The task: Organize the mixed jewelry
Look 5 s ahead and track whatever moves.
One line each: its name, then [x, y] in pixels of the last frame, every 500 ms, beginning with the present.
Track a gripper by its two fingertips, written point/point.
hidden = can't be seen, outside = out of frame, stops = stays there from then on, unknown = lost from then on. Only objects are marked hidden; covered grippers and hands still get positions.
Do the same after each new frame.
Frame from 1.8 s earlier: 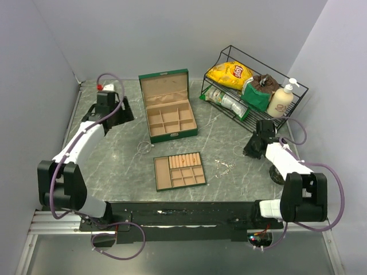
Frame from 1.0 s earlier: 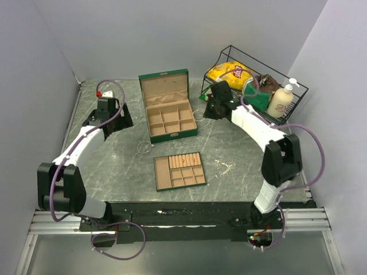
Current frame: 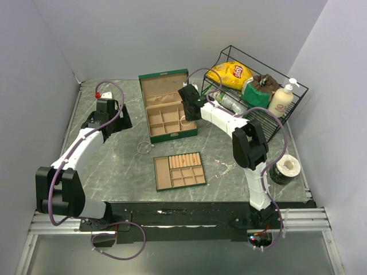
robot's left gripper: [110, 129]/[128, 124] [110, 129]/[129, 124] [110, 130]/[129, 125] [110, 131]/[129, 126] [107, 131]/[125, 125] [103, 131]/[122, 125] [103, 131]/[122, 126] [104, 132]/[123, 126] [105, 132]/[124, 126] [105, 132]/[124, 127] [101, 126]/[120, 120]
robot's right gripper: [191, 119]/[192, 119] [191, 121]/[192, 121] [189, 126]/[193, 125] [182, 117]/[191, 116] [159, 139]/[169, 138] [146, 149]/[156, 149] [144, 147]/[154, 147] [148, 147]/[158, 147] [150, 147]/[156, 146] [152, 147]/[155, 146] [150, 149]/[153, 148]

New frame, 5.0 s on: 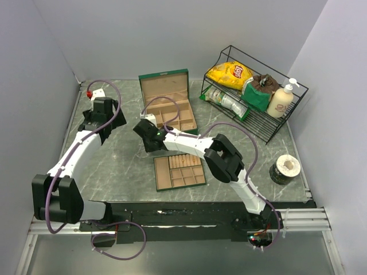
silver bangle with charm: [144, 151] [144, 141] [155, 127] [165, 115] [166, 115] [167, 113] [167, 112] [168, 113] [169, 115] stops
robot's left gripper: [100, 126]/[119, 119] [98, 126]/[117, 119] [98, 126]/[117, 119] [101, 128]/[120, 122] [102, 128]/[121, 122] [104, 129]/[123, 123] stops
robot's right gripper: [149, 148]/[152, 148] [147, 139]/[150, 138] [164, 123]/[167, 123] [174, 114]/[177, 114] [175, 114]/[177, 114] [175, 110]/[177, 110] [175, 111]/[178, 111] [176, 113]/[178, 113] [174, 113]/[180, 113] [179, 111]/[187, 111] [203, 166]/[211, 167]

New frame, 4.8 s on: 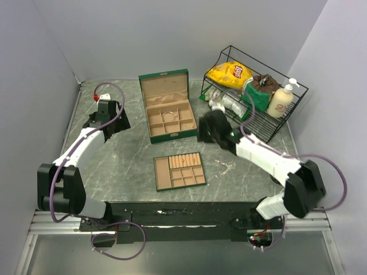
thin silver bangle: [187, 126] [187, 126] [187, 126] [187, 126] [187, 126] [187, 126] [188, 126] [190, 125] [196, 132] [202, 143] [204, 149]
silver bangle with charm: [169, 117] [169, 117] [169, 117] [169, 117] [169, 117] [169, 117] [170, 117] [171, 117] [177, 122] [184, 130] [186, 135]
green divided jewelry tray: [179, 171] [174, 171] [164, 169] [139, 164] [130, 165] stops
green jewelry box with lid: [168, 107] [168, 107] [168, 107] [168, 107] [168, 107] [168, 107] [169, 107] [170, 107] [177, 112] [185, 121] [187, 126]
robot's left gripper: [106, 130]/[125, 125] [106, 130]/[125, 125] [105, 130]/[124, 124] [102, 128]/[121, 122] [102, 128]/[121, 122] [109, 128]/[128, 123] [139, 126]/[152, 124] [149, 133]/[155, 132] [159, 137]/[161, 137] [164, 148]/[166, 148] [165, 152]/[166, 152]
robot's right gripper: [197, 136]/[207, 137] [201, 169]/[207, 169] [186, 170]/[186, 170] [161, 163]/[161, 163] [153, 164]/[154, 164] [150, 165]/[156, 165] [185, 147]/[194, 149] [212, 149]/[220, 152] [222, 159]/[229, 162] [229, 165]/[236, 168] [221, 160]/[230, 161]

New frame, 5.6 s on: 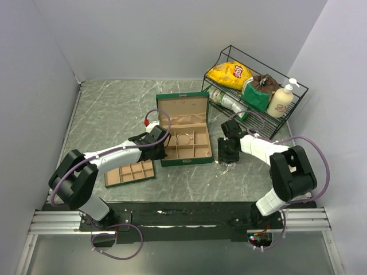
silver chain necklace: [224, 167] [227, 168] [226, 168] [227, 168] [226, 169] [225, 169] [224, 168] [223, 159] [220, 150] [203, 130] [191, 118]
robot's left gripper: [161, 155]/[162, 155] [160, 155]/[161, 155] [159, 156]/[161, 155] [159, 156]/[162, 156] [159, 156]/[163, 155] [159, 150]/[164, 149] [156, 149]/[163, 148] [149, 137]/[162, 136] [136, 121]/[153, 121] [133, 124]/[150, 124] [130, 126]/[147, 126]
robot's right gripper: [220, 162]/[228, 162] [227, 163]/[232, 164] [225, 157]/[234, 158] [224, 160]/[232, 160] [224, 164]/[232, 164] [227, 164]/[230, 164] [228, 164]/[228, 164] [225, 152]/[225, 152] [220, 140]/[220, 140] [203, 120]/[203, 120] [191, 110]/[191, 110]

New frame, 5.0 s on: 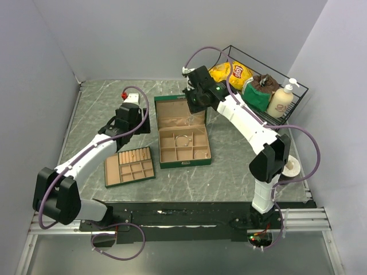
thin silver bangle: [200, 155] [200, 155] [200, 155] [200, 155] [200, 155] [200, 155] [200, 155] [204, 156] [212, 165] [214, 167] [214, 168]
silver bangle with charm: [182, 141] [182, 141] [182, 141] [182, 141] [182, 141] [182, 141] [182, 141] [185, 142] [192, 151] [192, 153] [193, 155]
green jewelry box with lid: [183, 131] [183, 131] [183, 131] [183, 131] [183, 131] [183, 131] [183, 131] [186, 133] [192, 142] [193, 145] [194, 146]
silver chain necklace: [191, 119] [193, 116] [196, 114] [200, 122] [199, 128] [198, 129] [198, 129] [201, 130] [206, 137] [207, 140] [207, 141]
robot's right gripper: [191, 111]/[191, 111] [191, 108]/[191, 108] [198, 103]/[198, 103] [206, 121]/[206, 121] [201, 125]/[201, 125] [200, 128]/[208, 128] [206, 141]/[212, 141] [210, 145]/[212, 145] [218, 152]/[219, 152] [220, 155]/[223, 154] [214, 148]/[228, 145]

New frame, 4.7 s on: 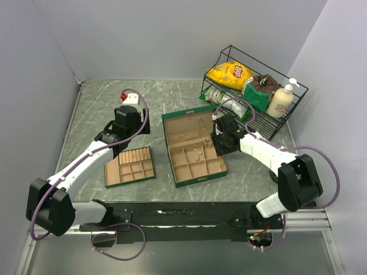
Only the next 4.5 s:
robot's left gripper: [130, 123]/[147, 123] [126, 124]/[146, 124] [126, 125]/[146, 124] [125, 124]/[145, 124] [125, 124]/[145, 124] [125, 124]/[145, 124] [126, 125]/[146, 125] [126, 125]/[146, 125] [129, 123]/[149, 126] [162, 132]/[175, 144]
robot's right gripper: [218, 154]/[225, 151] [208, 139]/[220, 140] [189, 135]/[198, 141] [193, 131]/[198, 138] [194, 129]/[198, 134] [193, 128]/[196, 133] [193, 129]/[194, 131] [194, 130]/[194, 130] [194, 131]/[194, 131] [195, 133]/[195, 133]

